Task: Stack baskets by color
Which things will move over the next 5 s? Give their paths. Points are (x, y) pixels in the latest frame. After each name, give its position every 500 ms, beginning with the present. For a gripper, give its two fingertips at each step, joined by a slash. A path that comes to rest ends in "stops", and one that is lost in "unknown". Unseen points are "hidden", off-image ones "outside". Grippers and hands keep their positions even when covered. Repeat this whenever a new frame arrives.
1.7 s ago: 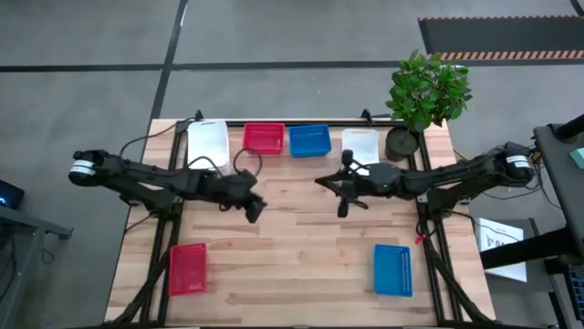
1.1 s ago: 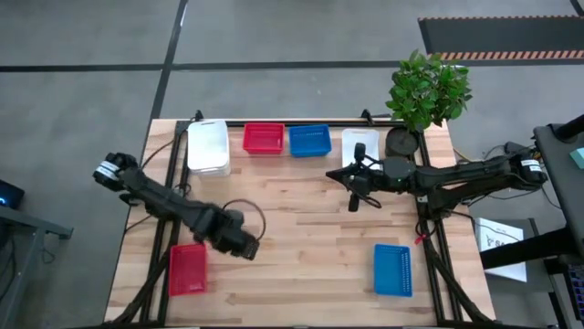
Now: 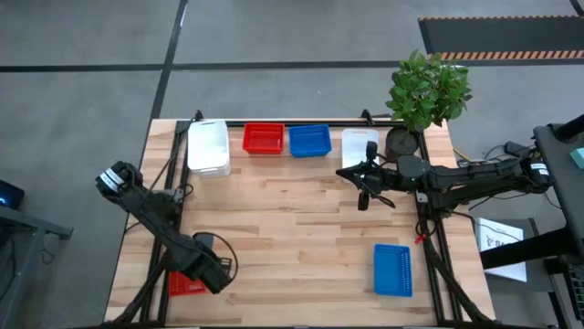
red plastic basket: (187, 269) (187, 269) (187, 272) (210, 264) (254, 226) (271, 182) (271, 145) (266, 137) stops
robot's left gripper: (195, 268)/(208, 270) (197, 268)/(210, 270) (204, 271)/(205, 271) (215, 284)/(215, 284) (261, 238)/(261, 238) (271, 201)/(271, 201) (263, 146)/(263, 146) (259, 144)/(259, 144) (260, 144)/(260, 144) (259, 143)/(259, 144) (259, 136)/(259, 141)

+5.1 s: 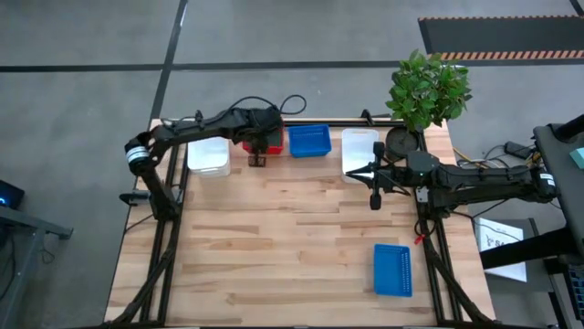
blue plastic basket: (392, 270) (392, 270) (392, 270) (392, 270) (392, 270) (392, 270) (392, 268) (382, 257) (365, 240) (347, 223) (340, 217)
robot's left gripper: (266, 141)/(266, 146) (291, 175)/(291, 179) (287, 182)/(287, 186) (286, 183)/(286, 187) (287, 181)/(287, 185) (276, 187)/(275, 191) (270, 197)/(270, 202) (270, 198)/(270, 202) (272, 199)/(271, 204) (272, 199)/(271, 204) (276, 189)/(275, 194)
robot's right gripper: (346, 173)/(346, 173) (345, 175)/(345, 175) (339, 181)/(339, 181) (340, 219)/(340, 219) (384, 256)/(384, 256) (397, 296)/(397, 286) (403, 308)/(402, 298) (376, 284)/(376, 284) (340, 249)/(341, 249) (322, 228)/(327, 223) (323, 233)/(325, 223)

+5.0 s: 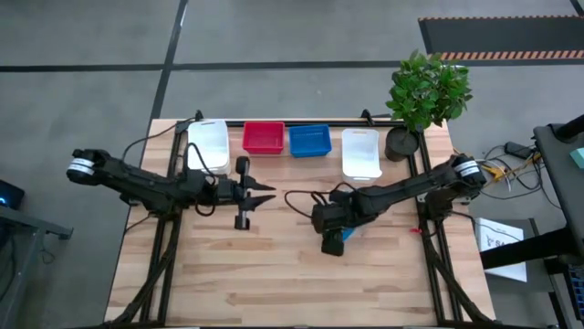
blue plastic basket: (340, 217) (340, 217) (340, 217) (341, 217) (341, 217) (338, 212) (324, 191) (316, 174) (313, 159) (310, 145) (309, 139)
robot's left gripper: (276, 189)/(275, 194) (275, 190)/(275, 194) (273, 188)/(273, 193) (266, 180)/(266, 185) (266, 180)/(266, 185) (264, 179)/(264, 184) (260, 169)/(261, 173) (241, 164)/(242, 168) (231, 162)/(233, 167) stops
robot's right gripper: (323, 233)/(325, 223) (362, 227)/(360, 217) (355, 236)/(351, 228) (351, 230)/(348, 222) (361, 234)/(357, 226) (350, 233)/(349, 230) (329, 219)/(329, 219) (312, 166)/(312, 166) (300, 147)/(300, 147) (307, 145)/(307, 145) (306, 145)/(306, 144)

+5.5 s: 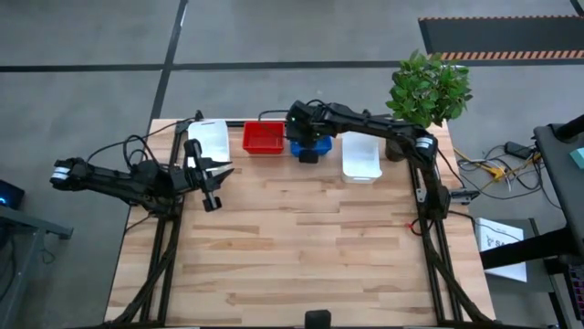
red plastic basket: (263, 137) (263, 137) (263, 137) (263, 137) (261, 137) (254, 136) (249, 134) stops
red plastic basket: (263, 138) (263, 138) (263, 138) (263, 138) (261, 138) (254, 137) (249, 135) stops
blue plastic basket: (309, 139) (309, 139) (309, 139) (309, 139) (307, 139) (298, 138) (292, 137) stops
blue plastic basket: (309, 141) (309, 141) (309, 141) (309, 141) (307, 141) (298, 139) (292, 138) stops
white plastic basket: (361, 155) (361, 155) (361, 155) (361, 155) (357, 157) (335, 166) (320, 175) (319, 181) stops
robot's left gripper: (232, 163)/(233, 167) (237, 165)/(238, 170) (257, 177)/(258, 181) (273, 187)/(274, 191) (265, 180)/(266, 184) (266, 182)/(266, 186) (266, 181)/(266, 185) (266, 178)/(267, 182) (275, 150)/(275, 150) (262, 137)/(262, 137) (264, 139)/(264, 139)
robot's right gripper: (301, 140)/(301, 137) (299, 154)/(299, 154) (331, 185)/(332, 184) (353, 187)/(354, 176) (353, 177)/(354, 170) (330, 182)/(330, 182) (307, 201)/(307, 201) (308, 208)/(309, 202) (329, 202)/(329, 195) (337, 197)/(337, 194) (338, 196)/(338, 195)

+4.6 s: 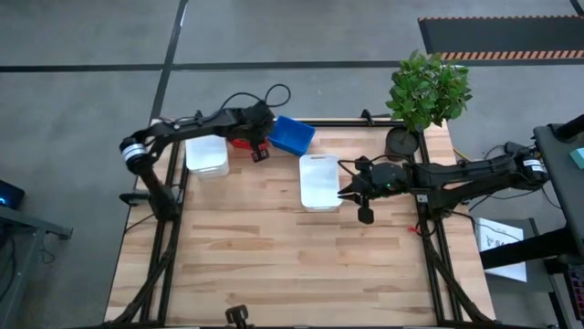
robot's left gripper: (262, 138)/(262, 138) (270, 138)/(270, 138) (268, 132)/(268, 132) (274, 149)/(274, 149) (295, 155)/(295, 155) (303, 144)/(303, 144) (301, 141)/(301, 141) (302, 143)/(302, 143) (303, 138)/(303, 138) (311, 178)/(311, 178) (325, 194)/(324, 200)

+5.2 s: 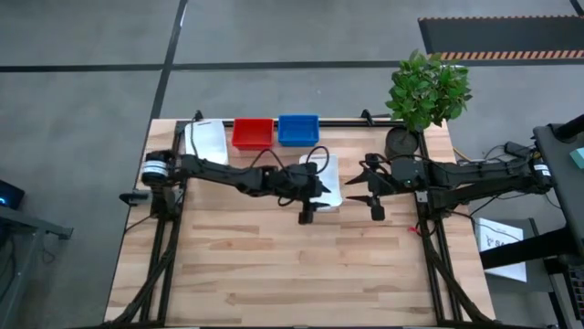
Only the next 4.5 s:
white plastic basket: (320, 182) (320, 182) (320, 182) (320, 182) (320, 182) (309, 169) (282, 151) (213, 133) (194, 135) (195, 134)
robot's left gripper: (330, 193)/(329, 204) (328, 203)/(328, 215) (328, 199)/(329, 212) (335, 200)/(336, 212) (334, 206)/(334, 208) (335, 203)/(335, 203) (296, 179)/(296, 179) (229, 162)/(229, 162) (213, 157)/(213, 157) (216, 157)/(216, 157)

